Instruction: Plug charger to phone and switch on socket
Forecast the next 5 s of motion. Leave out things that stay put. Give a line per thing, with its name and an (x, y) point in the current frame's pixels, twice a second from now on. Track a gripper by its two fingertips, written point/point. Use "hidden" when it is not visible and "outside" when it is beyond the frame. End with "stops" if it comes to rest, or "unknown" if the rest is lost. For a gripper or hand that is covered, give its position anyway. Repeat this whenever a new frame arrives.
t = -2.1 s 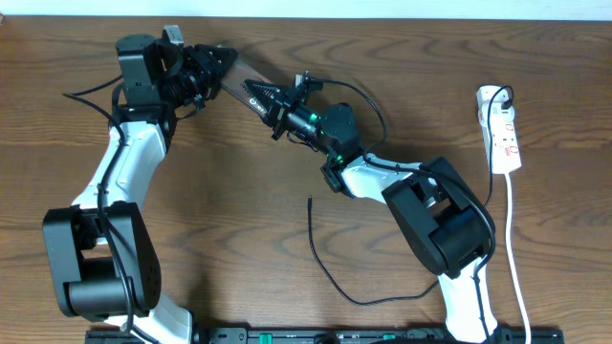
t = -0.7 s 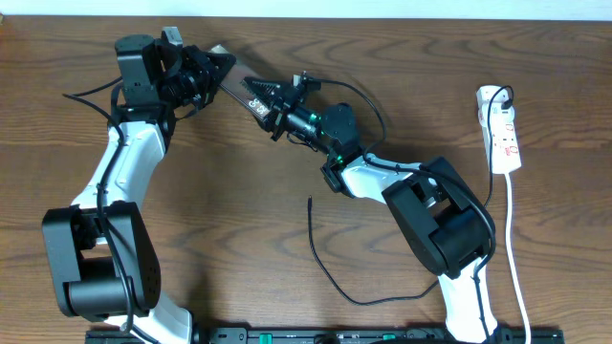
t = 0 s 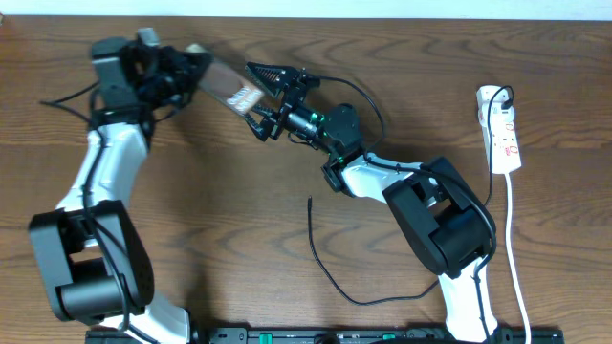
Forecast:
Galaxy smartphone: (223, 80) (156, 87) (157, 92) stops
robot's left gripper: (206, 57)/(206, 56) (140, 65)/(140, 64) (149, 63)/(149, 62) stops
robot's right gripper: (249, 67)/(238, 102) (269, 67)/(264, 100) (275, 97)/(296, 128) (291, 129)/(334, 143) (283, 185)/(328, 191) (289, 214)/(329, 219) (296, 213)/(321, 217) (301, 211)/(311, 212) (306, 211)/(306, 211) (304, 211)/(308, 212) (308, 214)/(308, 214)

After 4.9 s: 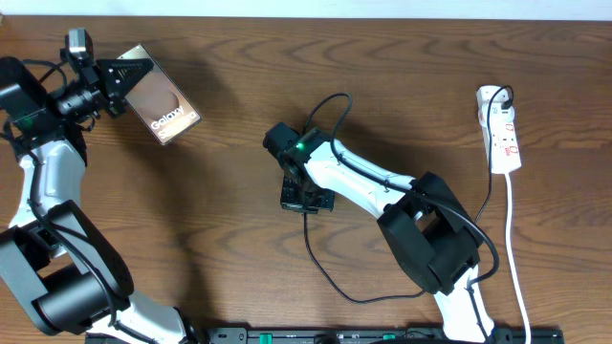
Galaxy smartphone: (158, 95) (158, 95) (158, 95) (158, 95) (158, 95) (158, 95) (182, 94) (193, 95) (205, 96) stops
black charger cable: (419, 294) (422, 300) (425, 304) (426, 305) (411, 286) (390, 257) (393, 246) (394, 243) (396, 240) stops
robot's left gripper: (151, 65)/(150, 64) (151, 65)/(150, 64) (151, 65)/(150, 64) (151, 65)/(150, 64) (151, 65)/(150, 64) (151, 65)/(150, 64) (181, 64)/(181, 63) (193, 64)/(193, 63) (205, 65)/(205, 64) stops
robot's right gripper: (306, 212)/(306, 212) (314, 223)/(314, 223) (315, 230)/(315, 230) (315, 234)/(315, 234) (281, 224)/(281, 224) (229, 203)/(229, 203) (228, 185)/(228, 185) (237, 166)/(237, 166) (236, 163)/(236, 163) (234, 160)/(234, 160) (232, 160)/(232, 160)

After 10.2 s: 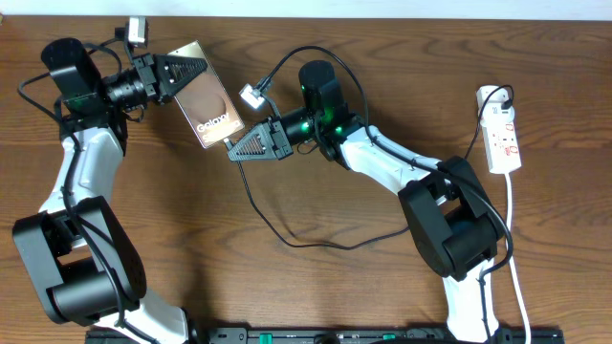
Galaxy smartphone: (204, 95) (204, 94) (204, 92) (206, 98) (209, 109) (212, 122) (207, 139) (203, 156) (200, 171) (208, 169) (217, 167)
black charger cable: (393, 235) (393, 235) (393, 234) (394, 235) (395, 237) (397, 239) (397, 243) (397, 248) (397, 252) (400, 254) (402, 255)
robot's left gripper: (204, 64)/(204, 64) (204, 64)/(204, 63) (203, 62)/(203, 62) (205, 66)/(205, 66) (206, 69)/(206, 69) (205, 106)/(205, 105) (186, 134)/(187, 133) (196, 156)/(196, 155) (196, 156)/(197, 155) (194, 159)/(201, 151) (194, 160)/(203, 150)
robot's right gripper: (230, 155)/(230, 155) (230, 153)/(230, 153) (231, 149)/(231, 149) (231, 145)/(232, 142) (234, 140)/(237, 133) (255, 119)/(260, 115) (262, 113)/(267, 109) stops

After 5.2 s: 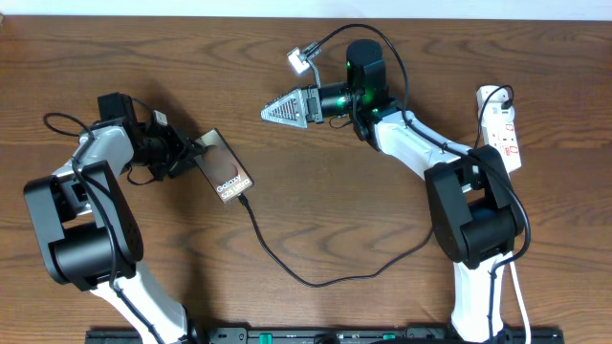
robot's left gripper: (194, 160)/(203, 150) (174, 126)/(192, 109) (202, 109)/(230, 99) stops
robot's right gripper: (263, 114)/(266, 111) (262, 114)/(267, 112) (292, 121)/(313, 135) (404, 61)/(443, 72) (569, 78)/(600, 108) (555, 94)/(584, 123) (517, 106)/(545, 125) (497, 103)/(531, 115) (493, 105)/(528, 117) (482, 109)/(516, 121) (478, 112)/(510, 125)

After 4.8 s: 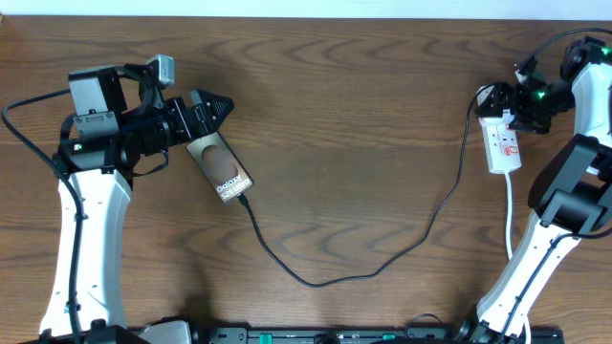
robot's left gripper: (201, 112)/(231, 103) (200, 112)/(231, 103) (200, 112)/(231, 103) (200, 112)/(231, 103) (199, 113)/(230, 103) (199, 115)/(230, 105) (199, 115)/(230, 105) (199, 115)/(230, 105) (199, 115)/(230, 105) (199, 116)/(230, 106) (195, 133)/(238, 128)
robot's right gripper: (479, 112)/(510, 125) (478, 112)/(510, 126) (478, 113)/(509, 126) (477, 113)/(508, 126) (481, 112)/(516, 128) (502, 102)/(540, 120) (523, 74)/(568, 98) (515, 49)/(568, 71) stops

